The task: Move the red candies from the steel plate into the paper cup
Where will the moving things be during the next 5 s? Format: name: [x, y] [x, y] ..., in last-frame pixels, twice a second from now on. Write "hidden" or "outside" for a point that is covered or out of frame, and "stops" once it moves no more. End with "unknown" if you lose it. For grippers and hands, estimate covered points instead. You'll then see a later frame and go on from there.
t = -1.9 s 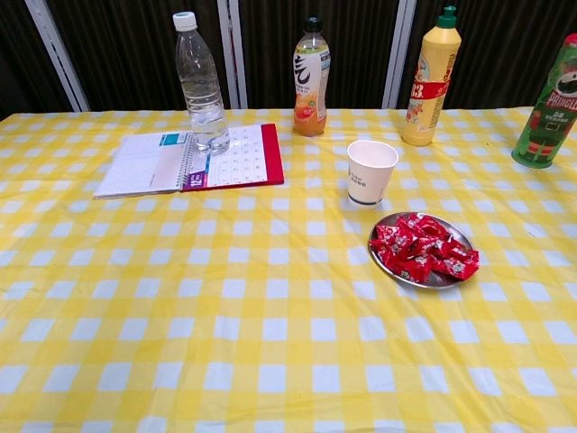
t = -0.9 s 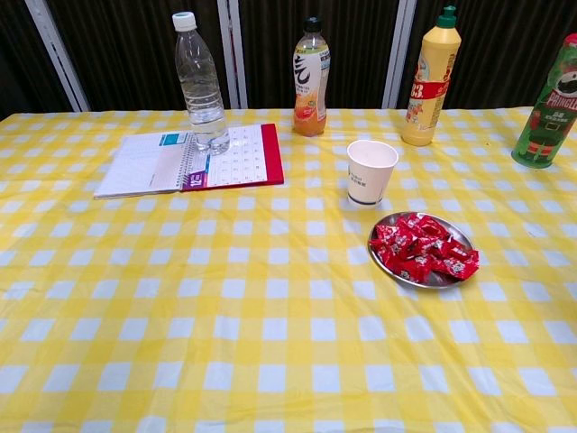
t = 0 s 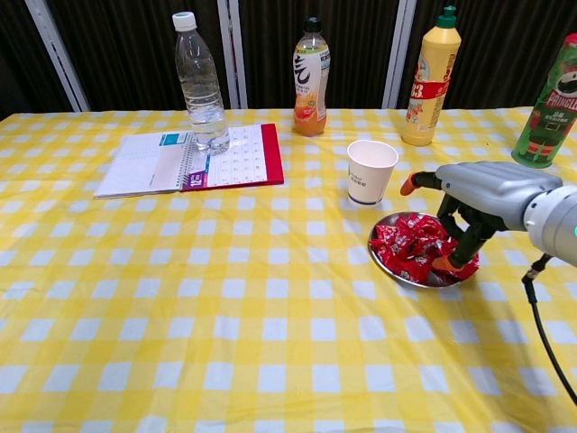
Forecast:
red wrapped candy: [401, 242] [401, 242] [402, 244] [402, 240] [400, 196] [385, 137] [362, 127] [356, 145] [368, 162] hidden hidden
red wrapped candy: [427, 248] [426, 249] [423, 252] [423, 247] [422, 202] [406, 143] [382, 133] [373, 152] [377, 157] hidden hidden
robot's right hand: [448, 243] [429, 248] [430, 255] [432, 243] [433, 192] [413, 130] [388, 121] [379, 139] [374, 143] [366, 136] [386, 153]

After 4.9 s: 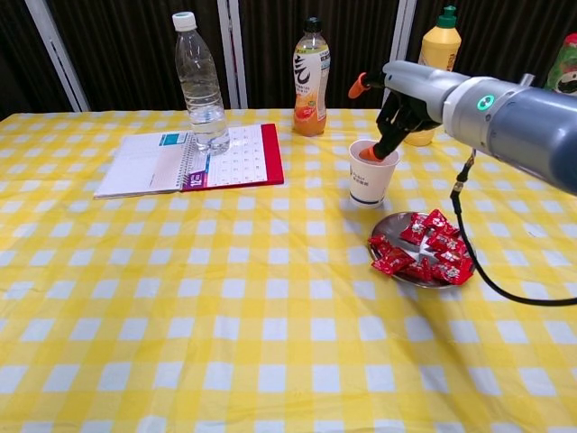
red wrapped candy: [447, 244] [447, 244] [445, 244] [446, 245] [440, 254] [431, 214] [414, 163] [382, 127] [370, 135] [363, 149] [362, 156]
red wrapped candy: [453, 272] [453, 272] [449, 268] [445, 264] [448, 259] [442, 215] [426, 163] [392, 126] [379, 138] [375, 151] [380, 159]
red wrapped candy: [415, 228] [415, 228] [415, 228] [417, 228] [420, 248] [420, 254] stops
red wrapped candy: [442, 224] [442, 224] [441, 224] [445, 232] [451, 242] stops
robot's right hand: [379, 140] [446, 246] [464, 260] [465, 260] [463, 258] [451, 234] [430, 151] [393, 121] [383, 139] [377, 150] [380, 138]

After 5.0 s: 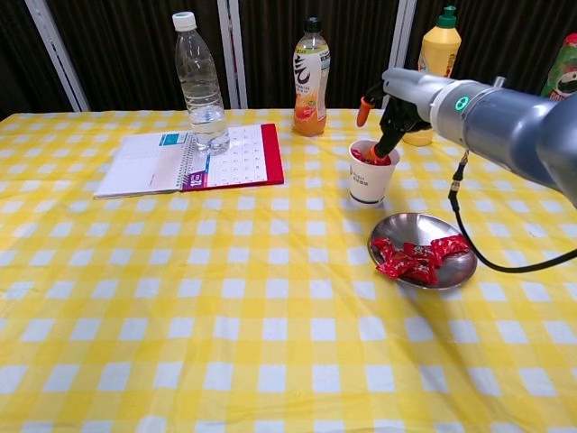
red wrapped candy: [397, 264] [397, 264] [397, 264] [397, 264] [395, 264] [394, 264] [394, 259] [400, 226] [395, 156] [378, 135] [372, 144]
red wrapped candy: [385, 249] [385, 249] [385, 249] [385, 249] [384, 250] [383, 259] [382, 261] stops
robot's right hand: [380, 138] [388, 139] [438, 241] [436, 257] [425, 267] [416, 260] [416, 254] [421, 229] [415, 142] [394, 127] [387, 137]

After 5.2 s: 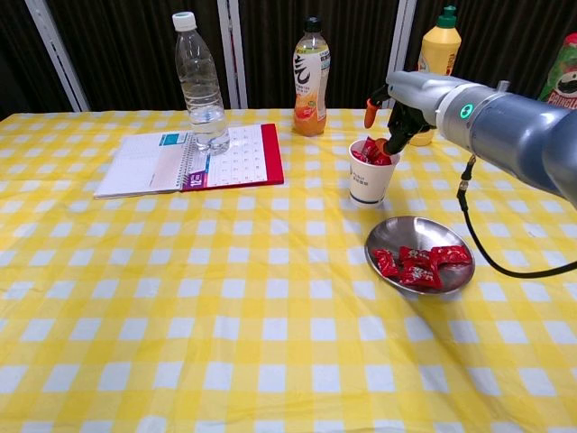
red wrapped candy: [421, 277] [421, 277] [421, 277] [421, 277] [419, 276] [417, 274] [414, 251] [400, 186] [381, 144] [376, 158] [376, 158]
robot's right hand: [391, 132] [401, 166] [439, 246] [451, 260] [446, 265] [441, 266] [443, 252] [425, 172] [400, 125] [393, 143] [413, 145]

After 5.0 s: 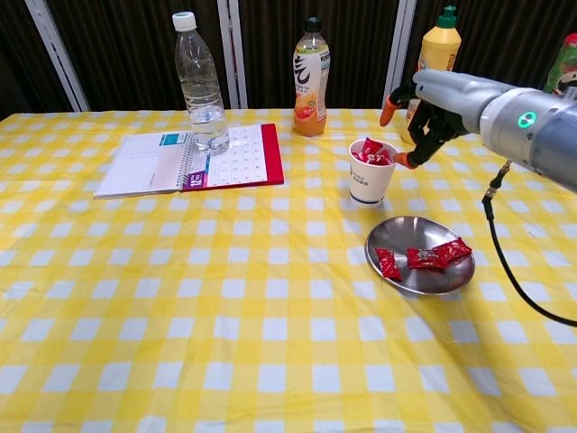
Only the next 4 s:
red wrapped candy: [388, 264] [388, 264] [388, 264] [388, 264] [382, 261] [381, 170] [371, 146] [363, 145] [361, 147]
robot's right hand: [413, 145] [454, 228] [420, 257] [407, 263] [402, 254] [401, 167] [389, 135] [379, 145] [399, 126]

